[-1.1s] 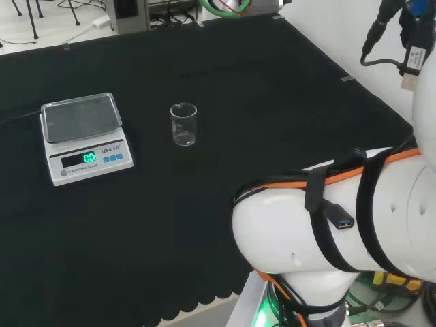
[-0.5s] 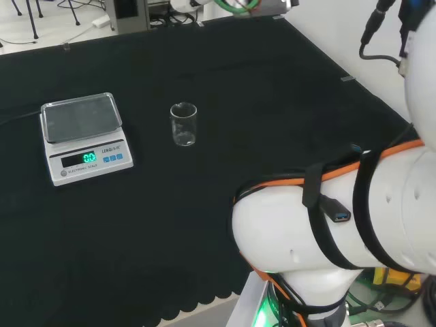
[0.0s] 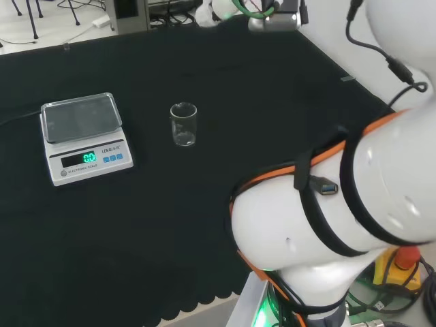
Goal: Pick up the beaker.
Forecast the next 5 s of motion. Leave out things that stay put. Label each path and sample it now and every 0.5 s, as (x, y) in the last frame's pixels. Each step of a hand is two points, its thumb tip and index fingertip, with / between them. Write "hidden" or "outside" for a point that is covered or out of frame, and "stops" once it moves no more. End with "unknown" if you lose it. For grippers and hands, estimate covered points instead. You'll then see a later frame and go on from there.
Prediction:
clear glass beaker: (184, 124) (184, 124) (184, 124) (184, 124) (185, 123) (187, 122) (183, 118) (175, 107) (166, 93) (138, 90) (106, 88)
five-fingered robot hand: (200, 19)/(213, 0) (190, 55)/(204, 28) (180, 90)/(196, 56) (172, 113)/(186, 75) (170, 117)/(179, 82) (178, 127)/(183, 94) (178, 130)/(179, 103) (170, 121)/(170, 96) (162, 107)/(162, 82) (135, 104)/(134, 77) (103, 103)/(101, 75)

